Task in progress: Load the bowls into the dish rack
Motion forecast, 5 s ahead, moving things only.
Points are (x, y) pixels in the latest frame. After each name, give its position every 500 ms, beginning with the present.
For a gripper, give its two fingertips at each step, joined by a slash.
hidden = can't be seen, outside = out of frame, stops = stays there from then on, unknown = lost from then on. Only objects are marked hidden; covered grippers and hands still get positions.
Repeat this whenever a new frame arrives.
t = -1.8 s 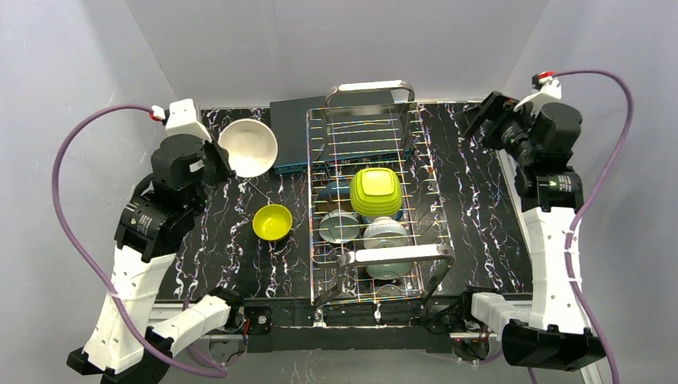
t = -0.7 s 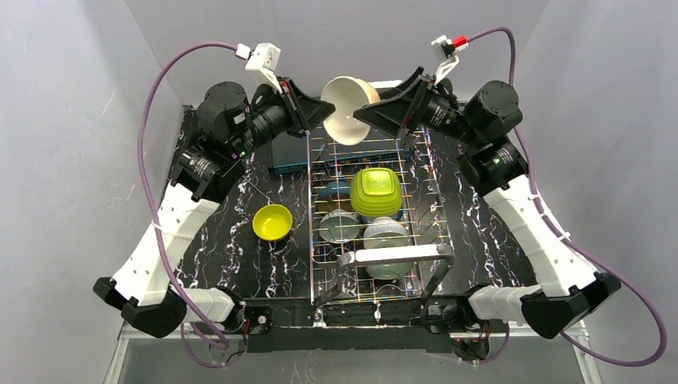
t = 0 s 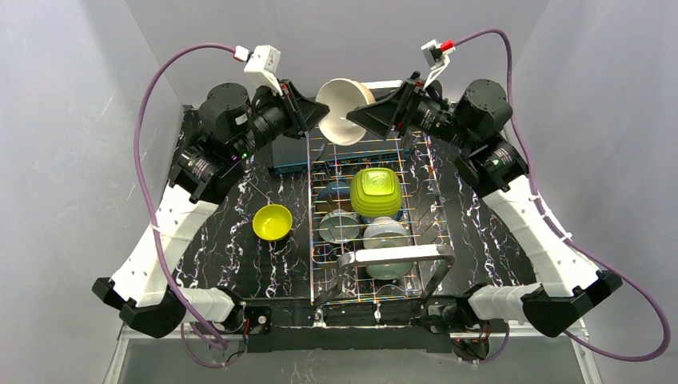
beige bowl with white inside: (345, 111) (354, 122) (342, 126) (360, 118) hidden hidden (357, 158) stops
round yellow-green bowl: (272, 223) (272, 223) (272, 223) (272, 223) (272, 223) (272, 223) (272, 223) (272, 223) (274, 221) (272, 218) (255, 178)
square ribbed green bowl: (376, 193) (376, 193) (376, 193) (376, 193) (377, 195) (380, 203) (382, 209) stops
left gripper: (329, 107)/(326, 112) (325, 117)/(300, 147) (315, 130)/(290, 161) (317, 139)/(294, 167) (314, 144)/(295, 171) (302, 151)/(289, 176) (283, 163)/(282, 189) (275, 194)/(267, 214) (275, 220)/(260, 233) (266, 225)/(262, 232) (253, 193)/(246, 201)
right gripper: (346, 116)/(370, 104) (351, 127)/(367, 120) (337, 142)/(348, 130) (344, 132)/(355, 123) (340, 153)/(353, 140) (338, 158)/(357, 137) (329, 156)/(352, 121) (338, 130)/(359, 100) (352, 108)/(371, 89) (360, 113)/(378, 92) (359, 123)/(374, 101)

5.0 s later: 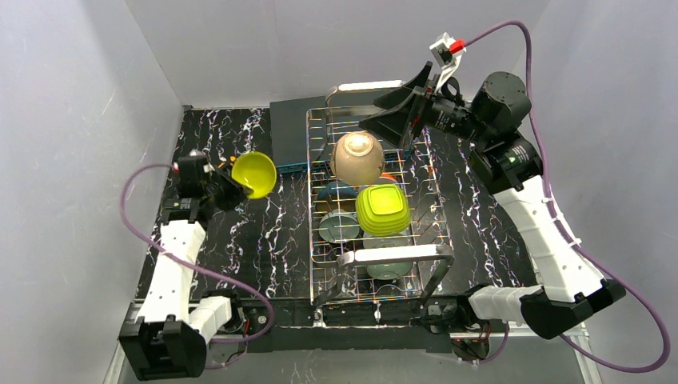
beige bowl with white inside: (357, 158) (357, 158) (357, 158) (357, 158) (357, 158) (357, 158) (357, 158) (361, 153) (369, 141) (374, 129) (375, 127)
round yellow-green bowl: (253, 175) (247, 128) (304, 126) (317, 130) (328, 127) (351, 118) (382, 106) (400, 100) (402, 101) (400, 105) (380, 114)
left gripper: (252, 191)/(245, 198) (248, 138)/(241, 147) (305, 132)/(300, 139) (317, 136)/(311, 143) (321, 139)/(311, 148) (326, 143)/(303, 162) (343, 154)/(317, 178) (355, 160)/(336, 186) (366, 151)/(350, 181) (379, 137)/(363, 170) (341, 133)/(331, 165)
right gripper: (359, 124)/(374, 102) (356, 127)/(362, 107) (326, 150)/(334, 128) (317, 152)/(340, 124) (327, 140)/(353, 121) (346, 133)/(376, 116) (372, 122)/(403, 109) (387, 116)/(419, 106) (389, 117)/(421, 107) (387, 121)/(419, 110) (372, 135)/(399, 117)

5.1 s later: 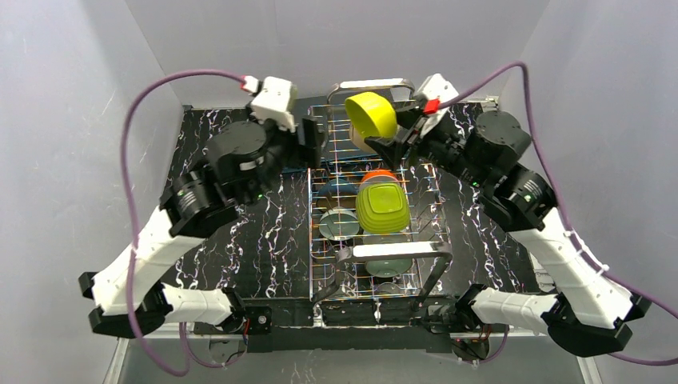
round yellow-green bowl: (371, 118) (352, 137) (352, 143) (358, 150) (357, 157) (357, 156) (357, 174) stops
square ribbed green bowl: (382, 207) (382, 207) (383, 209) (384, 214) (383, 219) stops
left gripper: (322, 134)/(315, 167) (288, 152)/(284, 188) (295, 151)/(290, 187) (299, 150)/(293, 186) (299, 150)/(293, 186) (299, 151)/(293, 187) (302, 153)/(295, 189) (293, 144)/(289, 173) (277, 155)/(262, 170) (267, 162)/(250, 179) (254, 181)/(249, 197)
right gripper: (364, 140)/(390, 120) (356, 158)/(377, 137) (365, 170)/(378, 139) (369, 181)/(383, 129) (374, 179)/(383, 127) (373, 174)/(386, 127) (377, 175)/(393, 125) (364, 152)/(383, 109) (373, 97)/(390, 87) (461, 115)/(459, 95) (462, 198)/(474, 206)

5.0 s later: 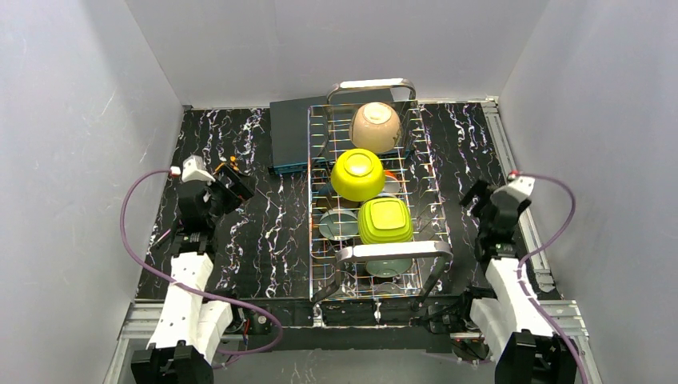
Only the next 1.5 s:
left gripper: (253, 182)/(249, 198) (247, 212)/(230, 226) (254, 211)/(235, 220) (261, 210)/(240, 215)
right gripper: (462, 205)/(475, 215) (452, 217)/(468, 227) (447, 205)/(460, 220) (442, 193)/(452, 213)

